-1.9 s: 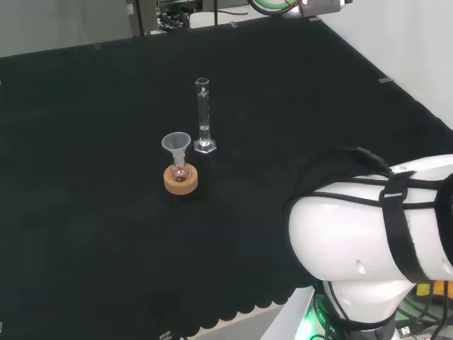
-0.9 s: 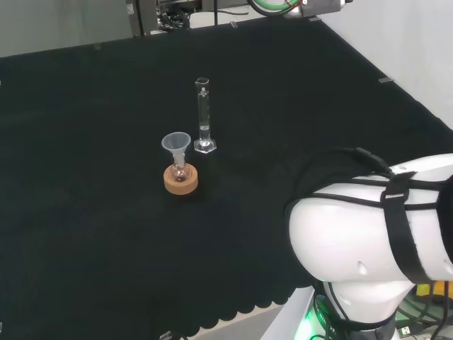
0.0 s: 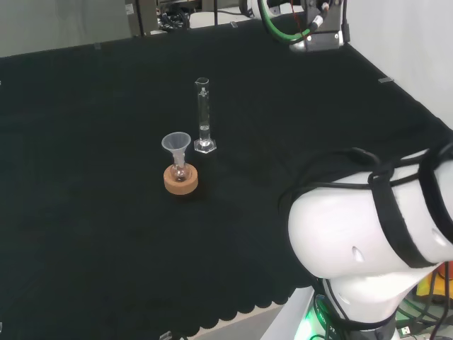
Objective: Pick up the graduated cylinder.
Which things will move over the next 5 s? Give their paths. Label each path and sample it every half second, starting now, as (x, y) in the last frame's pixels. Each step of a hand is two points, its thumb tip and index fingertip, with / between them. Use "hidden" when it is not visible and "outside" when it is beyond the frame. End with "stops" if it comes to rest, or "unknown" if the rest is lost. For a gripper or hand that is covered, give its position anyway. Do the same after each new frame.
robot hand: (241, 8)/(249, 0) (239, 33)/(245, 19) (237, 59)/(240, 37) (233, 77)/(235, 52) (230, 89)/(230, 64) (226, 101)/(225, 76) (221, 107)/(218, 81) (215, 111)/(210, 85) (210, 115)/(203, 88) (204, 118)/(197, 90) (200, 121)/(193, 92)

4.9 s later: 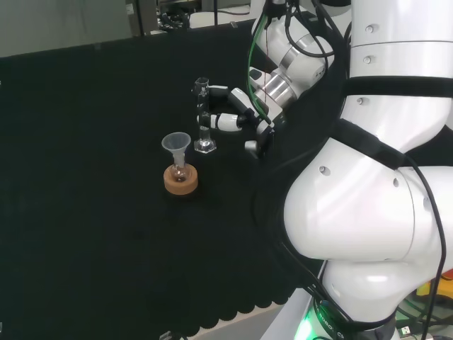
clear graduated cylinder: (204, 117) (204, 117) (204, 117) (204, 117) (204, 117) (205, 116) (205, 116) (205, 116) (205, 117) (207, 115) (210, 110)
robot hand: (200, 120)/(193, 91) (200, 121)/(193, 94) (197, 122)/(191, 98) (196, 121)/(191, 98) (196, 121)/(192, 96) (197, 121)/(193, 99) (198, 122)/(193, 100) (199, 122)/(194, 101) (199, 122)/(195, 105) (200, 120)/(199, 107) (202, 115)/(202, 103)

